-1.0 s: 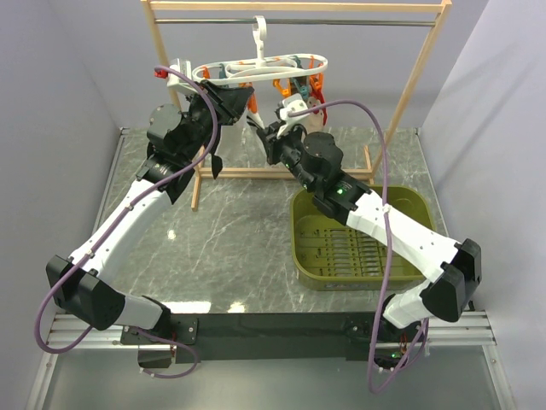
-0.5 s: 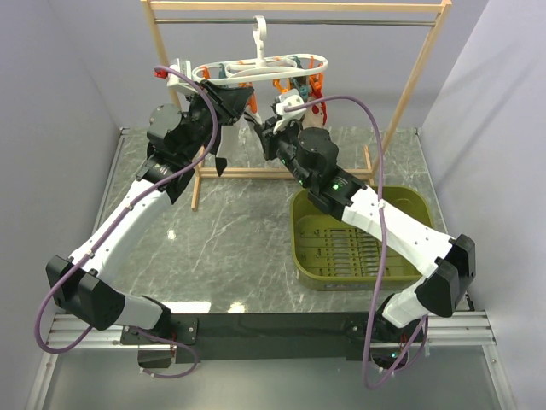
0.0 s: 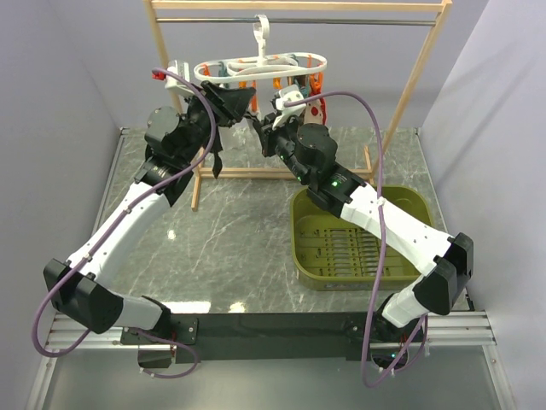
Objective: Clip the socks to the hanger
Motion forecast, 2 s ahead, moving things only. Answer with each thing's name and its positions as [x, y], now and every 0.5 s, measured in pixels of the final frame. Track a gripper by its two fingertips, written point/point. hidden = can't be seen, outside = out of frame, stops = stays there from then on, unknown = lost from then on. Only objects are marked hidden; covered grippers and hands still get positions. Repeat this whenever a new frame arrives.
white sock with black stripes: [254, 130] [255, 125] [254, 121] [252, 119] [249, 118]
robot's left gripper: [242, 90]/[253, 88] [241, 90]/[253, 88] [231, 107]/[252, 105] [187, 159]/[211, 151] [183, 212]/[205, 200]
robot's right gripper: [256, 122]/[256, 122] [241, 137]/[267, 125] [282, 152]/[310, 147] [325, 190]/[351, 191] [334, 216]/[356, 220]

